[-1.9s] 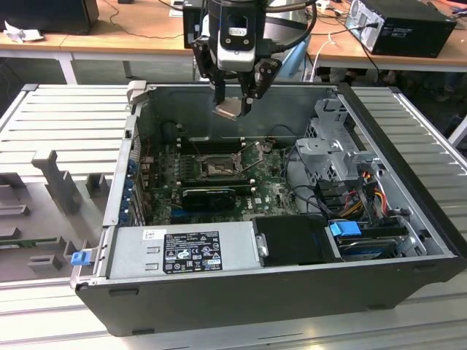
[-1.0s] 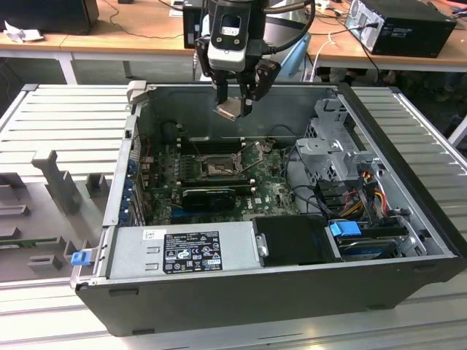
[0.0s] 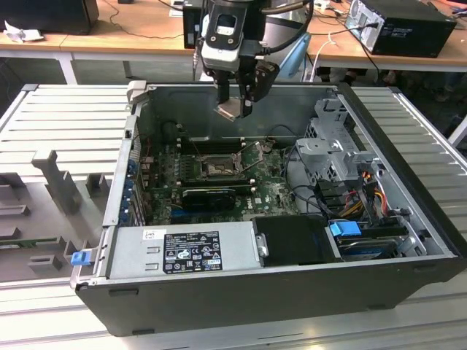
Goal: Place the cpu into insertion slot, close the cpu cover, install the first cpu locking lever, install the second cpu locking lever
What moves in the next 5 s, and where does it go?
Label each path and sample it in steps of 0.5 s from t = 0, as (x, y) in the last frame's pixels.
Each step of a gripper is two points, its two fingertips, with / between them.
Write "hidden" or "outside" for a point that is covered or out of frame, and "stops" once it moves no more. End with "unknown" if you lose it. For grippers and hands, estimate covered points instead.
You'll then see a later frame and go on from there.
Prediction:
gripper: (243, 115)/(225, 104) (243, 116)/(226, 104) (243, 117)/(227, 104) (243, 117)/(228, 104) (243, 118)/(229, 104) (243, 119)/(230, 105) (242, 119)/(231, 105) (242, 120)/(233, 105) stops

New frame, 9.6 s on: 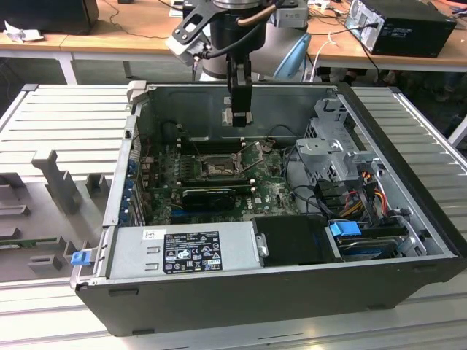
square silver cpu: (237, 117) (237, 118) (237, 119) (237, 120) (237, 123) (236, 125) (236, 126) (235, 128) (235, 129) stops
gripper: (239, 126)/(237, 111) (239, 127)/(237, 111) (239, 127)/(237, 112) (238, 129)/(236, 113) (238, 131)/(236, 116) (237, 134)/(236, 118) (237, 135)/(235, 120) (237, 137)/(235, 121) (236, 138)/(234, 122) stops

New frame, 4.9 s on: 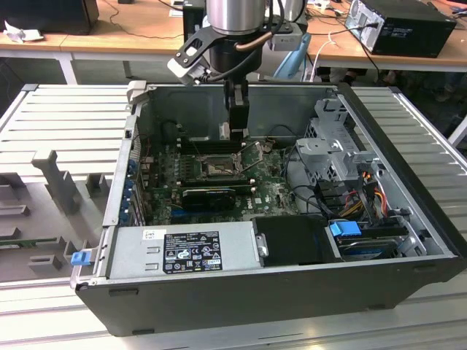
square silver cpu: (234, 131) (234, 133) (233, 135) (232, 137) (232, 139) (231, 141) (231, 142) (230, 144) (230, 146) (229, 149) (229, 151)
gripper: (236, 140)/(234, 125) (235, 142)/(233, 127) (235, 144)/(233, 128) (234, 145)/(233, 130) (233, 148)/(232, 133) (233, 150)/(231, 135) (232, 152)/(231, 136) (232, 153)/(230, 138) (231, 155)/(229, 140) (231, 157)/(229, 141) (229, 160)/(228, 145)

